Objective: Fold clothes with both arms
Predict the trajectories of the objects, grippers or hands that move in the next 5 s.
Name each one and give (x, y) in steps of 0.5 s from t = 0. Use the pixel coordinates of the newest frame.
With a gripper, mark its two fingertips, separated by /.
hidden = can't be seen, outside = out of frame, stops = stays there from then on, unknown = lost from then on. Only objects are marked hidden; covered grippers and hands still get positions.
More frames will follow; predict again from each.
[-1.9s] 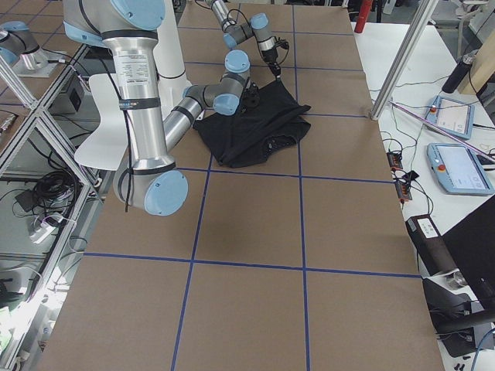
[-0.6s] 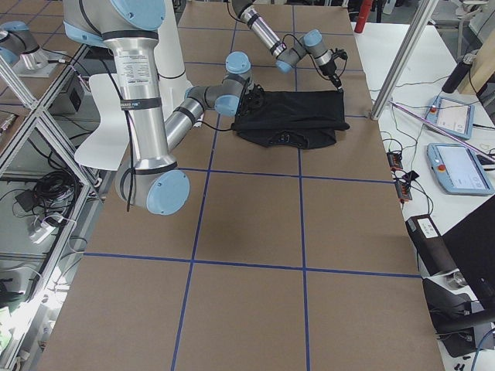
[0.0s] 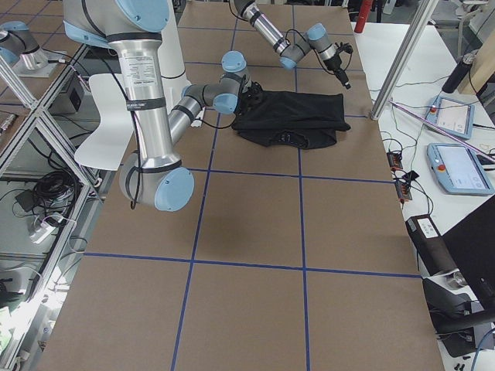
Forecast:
robot's left gripper: (345, 86)/(348, 89) (326, 73)/(329, 75) (313, 63)/(315, 64) stops
robot's right gripper: (257, 101)/(243, 115) (244, 106)/(238, 121) (236, 114)/(240, 125) (239, 119)/(243, 126) (239, 120)/(242, 126) (242, 123)/(242, 123) (242, 125)/(242, 125) (231, 135)/(231, 135) (232, 131)/(232, 139) (245, 123)/(236, 136) (251, 131)/(237, 140)

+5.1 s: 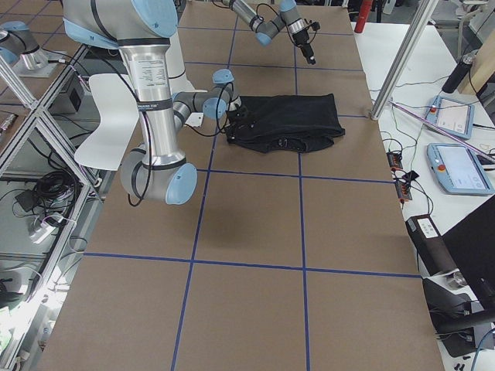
robot's left gripper: (310, 64)/(313, 65) (310, 64)/(313, 65) (310, 64)/(313, 65) (310, 64)/(313, 65) (310, 64)/(313, 65) (309, 64)/(313, 65) (306, 63)/(310, 62) (272, 69)/(278, 65) (242, 87)/(249, 87) (230, 94)/(235, 95) (230, 96)/(234, 97)
robot's right gripper: (250, 132)/(236, 141) (246, 136)/(232, 144) (241, 137)/(226, 146) (239, 137)/(226, 146) (241, 139)/(230, 146) (239, 141)/(238, 141) (238, 135)/(237, 136) stops

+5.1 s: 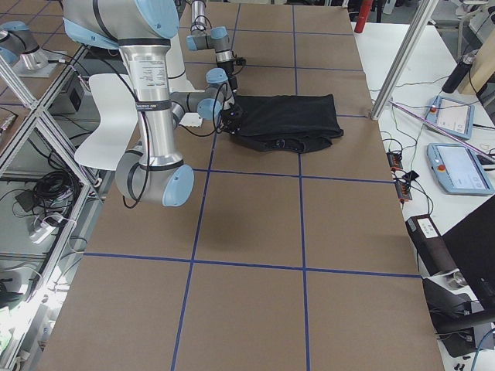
black t-shirt: (285, 122) (285, 122) (285, 122) (284, 121) (282, 119) (280, 118) (289, 119) (297, 120) (299, 120) stops
robot's left gripper: (230, 97)/(235, 97) (231, 98)/(235, 98) (234, 98)/(234, 98) (235, 91)/(235, 91) (231, 80)/(232, 80) (249, 73)/(249, 73) (282, 73)/(283, 73) (306, 78)/(306, 78) (315, 83)/(315, 83) (323, 77)/(328, 77) (324, 72)/(333, 71)
robot's right gripper: (237, 135)/(236, 136) (237, 135)/(236, 136) (237, 135)/(236, 136) (236, 132)/(235, 132) (230, 126)/(229, 126) (240, 119)/(239, 119) (276, 121)/(276, 121) (302, 125)/(301, 126) (313, 128)/(313, 128) (336, 118)/(325, 125) (337, 109)/(322, 119)

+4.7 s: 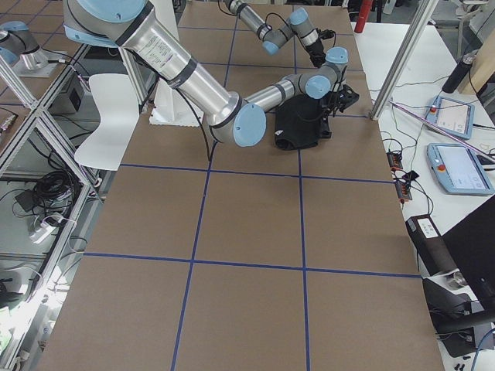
robot's left gripper: (324, 74)/(332, 74) (323, 71)/(330, 72) (317, 54)/(318, 60) (313, 28)/(308, 35) (308, 1)/(302, 8) outside outside stops
robot's right gripper: (339, 113)/(325, 122) (334, 108)/(320, 118) (322, 122)/(316, 136) (314, 153)/(313, 171) (301, 190)/(303, 212) (283, 215)/(286, 240) (281, 219)/(283, 244) (280, 221)/(282, 245) (284, 215)/(285, 240) (284, 210)/(284, 234) (279, 205)/(278, 229)

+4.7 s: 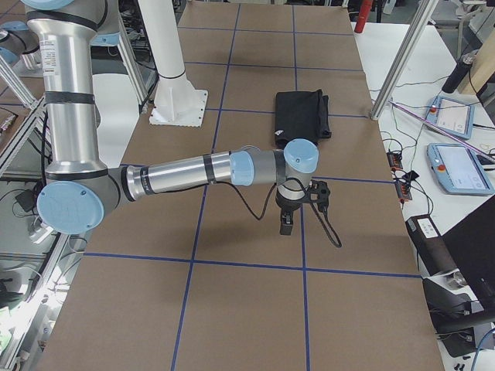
robot's right gripper: (283, 207)/(283, 232) (274, 205)/(273, 230) (270, 210)/(269, 234) (272, 206)/(272, 231) (273, 204)/(274, 228) stops

